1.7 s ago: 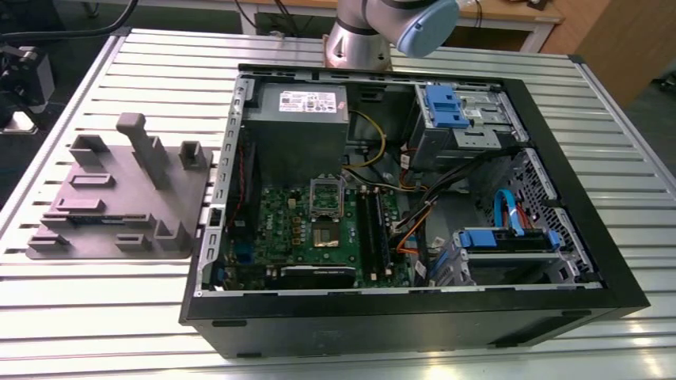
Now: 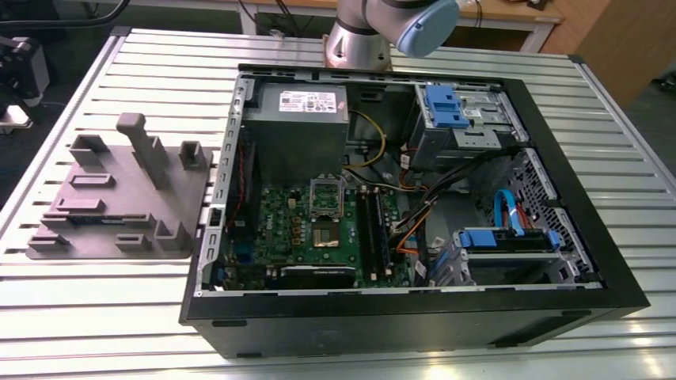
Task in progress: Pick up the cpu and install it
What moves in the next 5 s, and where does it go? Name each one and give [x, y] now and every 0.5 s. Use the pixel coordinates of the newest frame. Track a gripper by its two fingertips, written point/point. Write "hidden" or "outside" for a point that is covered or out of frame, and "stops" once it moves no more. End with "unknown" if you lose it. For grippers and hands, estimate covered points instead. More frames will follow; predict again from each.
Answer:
silver square CPU chip: [13, 116] [11, 114] [10, 113] [8, 110] [6, 106] [3, 103] [1, 99] [1, 97] [1, 95] stops
gripper: [44, 129]/[11, 129] [43, 127]/[9, 127] [41, 125]/[7, 124] [40, 123]/[5, 122] [37, 120]/[2, 119] [35, 116]/outside [31, 111]/outside [28, 107]/outside [25, 103]/outside stops

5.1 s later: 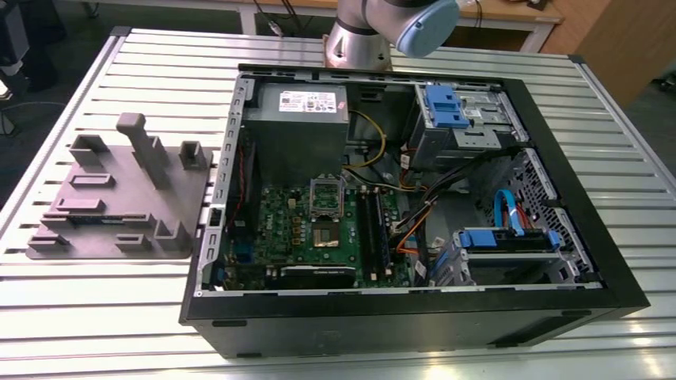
gripper: [26, 102]/outside [27, 102]/outside [29, 102]/outside [32, 102]/outside [35, 102]/outside [37, 102]/[1, 102] [39, 102]/[3, 102] [40, 102]/[4, 102] stops

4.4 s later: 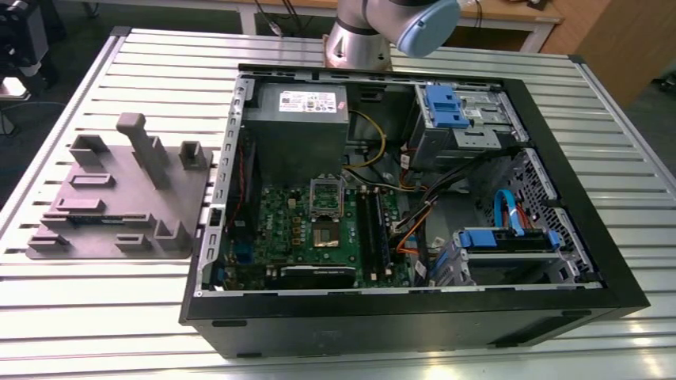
gripper: [43, 102]/[6, 102] [44, 102]/[8, 102] [45, 102]/[9, 102] [46, 102]/[10, 102] [47, 102]/[11, 102] [49, 102]/[13, 102] [51, 102]/[15, 102] [52, 102]/[16, 102] stops

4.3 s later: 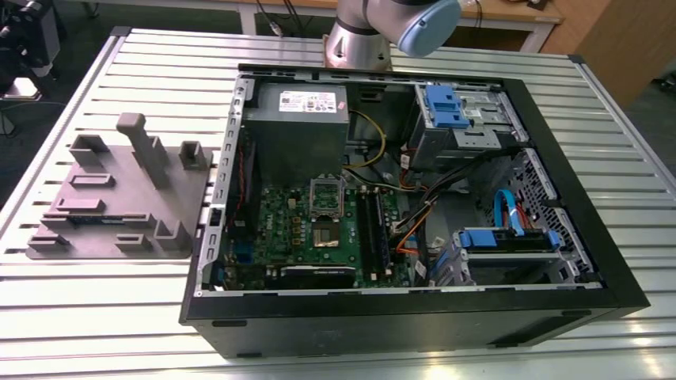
silver square CPU chip: [22, 89] [24, 89] [25, 89] [27, 89] [27, 89] [29, 89] [32, 90] [35, 90] [37, 90] stops
gripper: [53, 102]/[17, 102] [54, 102]/[18, 102] [57, 102]/[21, 102] [57, 102]/[21, 102] [58, 102]/[22, 102] [58, 102]/[22, 102] [60, 102]/[24, 102] [62, 102]/[26, 102] [69, 102]/[33, 102] stops

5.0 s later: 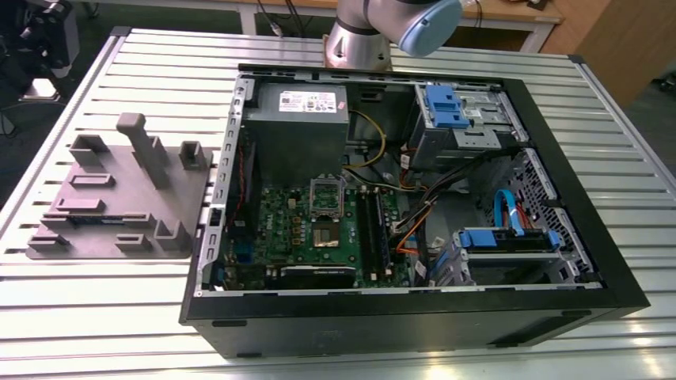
silver square CPU chip: [41, 90] [43, 90] [44, 90] [44, 90] [46, 90] [48, 91] [52, 91] [54, 91] [57, 91] [62, 91] [68, 92]
gripper: [70, 102]/[34, 102] [71, 102]/[35, 102] [72, 102]/[37, 102] [73, 102]/[37, 102] [75, 102]/[39, 102] [77, 102]/[42, 102] [82, 103]/[46, 102] [84, 103]/[48, 102] [86, 103]/[50, 102] [90, 103]/[55, 102] [96, 103]/[60, 102]

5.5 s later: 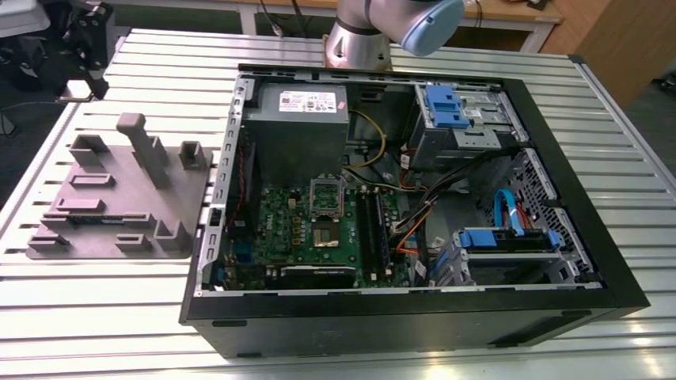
silver square CPU chip: [75, 92] [84, 92] [90, 93] [94, 94] [98, 95] [101, 96] [105, 96] [107, 96] stops
gripper: [103, 103]/[67, 102] [115, 103]/[80, 102] [115, 106]/[80, 105] [119, 107]/[84, 106] [126, 107]/[91, 106] [131, 107]/[96, 106] [133, 107]/[98, 106] stops

